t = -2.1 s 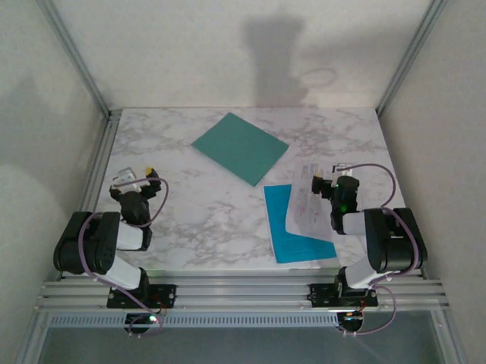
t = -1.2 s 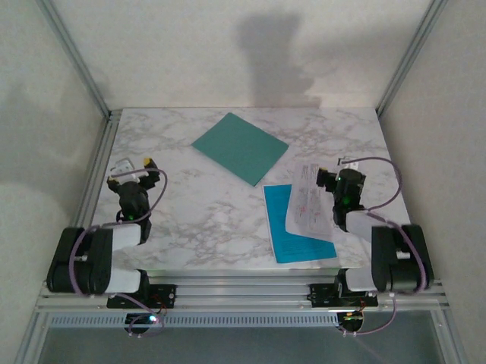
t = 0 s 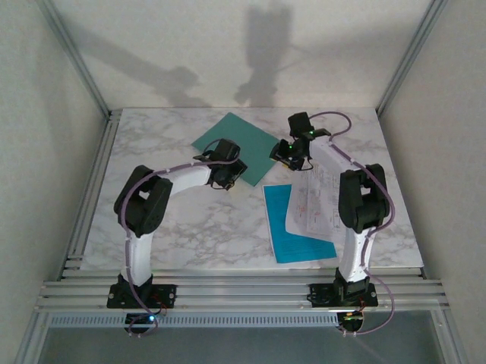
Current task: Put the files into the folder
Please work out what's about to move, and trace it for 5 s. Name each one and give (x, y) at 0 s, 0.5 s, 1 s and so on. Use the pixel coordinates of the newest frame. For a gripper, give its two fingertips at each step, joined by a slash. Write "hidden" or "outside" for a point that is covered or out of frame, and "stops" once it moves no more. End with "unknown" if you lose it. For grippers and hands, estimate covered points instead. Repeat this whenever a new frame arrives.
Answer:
green folder: (240, 148) (240, 148) (239, 147) (238, 147) (238, 147) (237, 147) (234, 149) (224, 161) (213, 179) (208, 184) (209, 183)
robot's left gripper: (233, 180)/(242, 169) (236, 179)/(241, 174) (225, 175)/(225, 174) (191, 191)/(192, 190) (209, 171)/(217, 161) (217, 171)/(225, 160) (217, 170)/(225, 162) (203, 179)/(208, 176) (180, 198)/(185, 197) (170, 190)/(185, 187) (185, 204)/(199, 194)
robot's right gripper: (274, 159)/(283, 164) (264, 152)/(272, 158) (263, 154)/(271, 160) (262, 153)/(270, 158) (270, 134)/(277, 139) (271, 138)/(278, 143) (265, 145)/(272, 149) (255, 166)/(259, 169) (237, 201)/(242, 203) (233, 213)/(241, 216) (233, 204)/(242, 206)

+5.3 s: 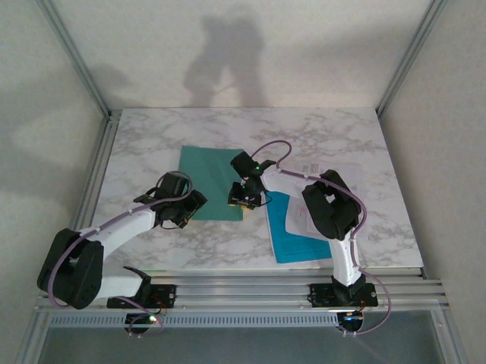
robot's left gripper: (190, 216)/(202, 203) (193, 225)/(201, 209) (197, 219)/(201, 207) (197, 215)/(199, 206) (198, 213)/(198, 211) (196, 218)/(197, 213) (187, 215)/(188, 207) (188, 213)/(189, 205) (189, 210)/(190, 203) (191, 205)/(192, 201) (191, 200)/(191, 199)

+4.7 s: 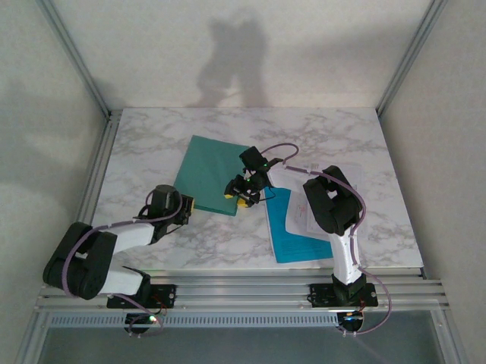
green folder: (211, 174) (210, 174) (210, 174) (212, 172) (213, 169) (213, 170) (213, 169) (214, 170) (205, 176) (195, 183) (192, 186)
robot's left gripper: (192, 202)/(192, 200) (191, 200)/(191, 200) (191, 202)/(191, 201) (189, 191)/(203, 172) (201, 188)/(228, 195) (202, 181)/(224, 194) (215, 183)/(216, 184) (205, 173)/(205, 173) (181, 178)/(181, 178) (130, 199)/(150, 185) (126, 187)/(137, 166)
robot's right gripper: (228, 197)/(238, 203) (228, 195)/(237, 200) (233, 194)/(233, 194) (233, 186)/(233, 186) (231, 178)/(231, 178) (231, 179)/(231, 179) (229, 177)/(229, 177) (240, 156)/(253, 168) (238, 191)/(242, 193) (240, 196)/(243, 198) (241, 197)/(246, 200)

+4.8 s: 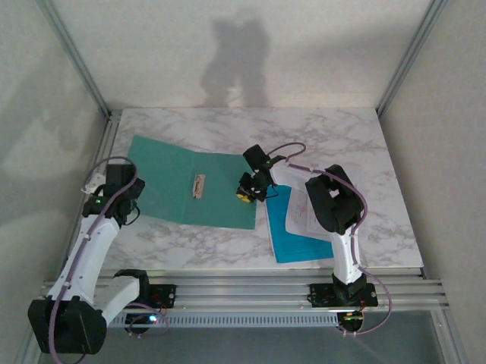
green folder: (191, 186) (193, 187) (195, 188) (198, 190) (202, 191) (208, 192) (214, 194) (227, 193) (235, 191) stops
blue sheet: (298, 222) (298, 220) (297, 218) (296, 212) (296, 204) (295, 200) (295, 200) (288, 202) (284, 202) stops
white sheet with black diagrams: (336, 198) (336, 197) (336, 197) (337, 196) (339, 195) (336, 193) (330, 190) (317, 189) (310, 189) stops
white sheet with red markings: (315, 201) (315, 200) (315, 199) (316, 196) (317, 193) (314, 190) (309, 188) (299, 188) (294, 188) stops
robot's left gripper: (117, 206)/(131, 183) (170, 179)/(183, 166) (220, 199)/(226, 197) (230, 202)/(236, 201) (236, 200)/(249, 196) (194, 173)/(207, 166) (212, 193)/(224, 189) (233, 195)/(244, 190) (240, 187)/(253, 182) (270, 178)/(281, 175) (275, 193)/(286, 191)
robot's right gripper: (241, 197)/(243, 199) (246, 188)/(255, 192) (274, 223)/(279, 225) (268, 203)/(273, 205) (279, 184)/(290, 189) (328, 189)/(337, 198) (325, 196)/(334, 205) (308, 197)/(317, 204) (302, 195)/(312, 203) (324, 186)/(333, 195) (322, 195)/(329, 202)

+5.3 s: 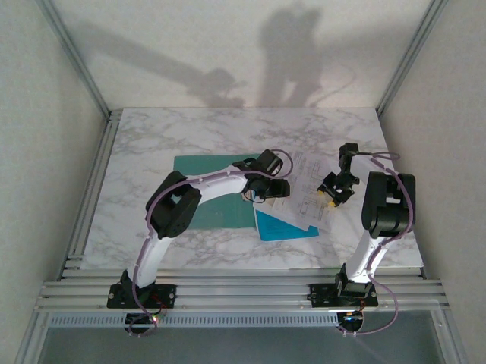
white sheet with black diagrams: (308, 189) (308, 189) (307, 188) (295, 180) (259, 181) (226, 184) stops
robot's left gripper: (275, 195)/(287, 194) (276, 198)/(286, 197) (282, 197)/(282, 197) (268, 182)/(268, 182) (221, 188)/(221, 188) (202, 197)/(202, 197) stops
robot's right gripper: (321, 196)/(329, 203) (321, 195)/(329, 202) (320, 194)/(329, 202) (323, 173)/(334, 185) (291, 173)/(302, 183) (257, 177)/(268, 183) (243, 179)/(254, 184) (242, 180)/(251, 185) (239, 178)/(247, 183) (236, 189)/(243, 193) (239, 196)/(241, 197)

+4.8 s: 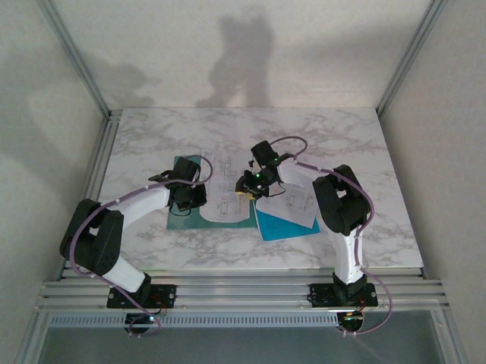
white sheet with black diagrams: (226, 186) (227, 184) (241, 165) (242, 160) (236, 170) (229, 177) (221, 186) (216, 185) (210, 185) (204, 188) (199, 189)
robot's left gripper: (201, 201)/(201, 201) (198, 202)/(202, 200) (170, 203)/(177, 197) (163, 217)/(163, 216) (165, 219)/(165, 218) stops
robot's right gripper: (238, 193)/(243, 196) (244, 195)/(244, 195) (255, 178)/(255, 178) (250, 175)/(250, 175) (248, 188)/(248, 188) (242, 194)/(242, 194) (236, 198)/(236, 198) (231, 196)/(231, 196) (225, 195)/(225, 195) (220, 199)/(220, 199) (215, 200)/(215, 200)

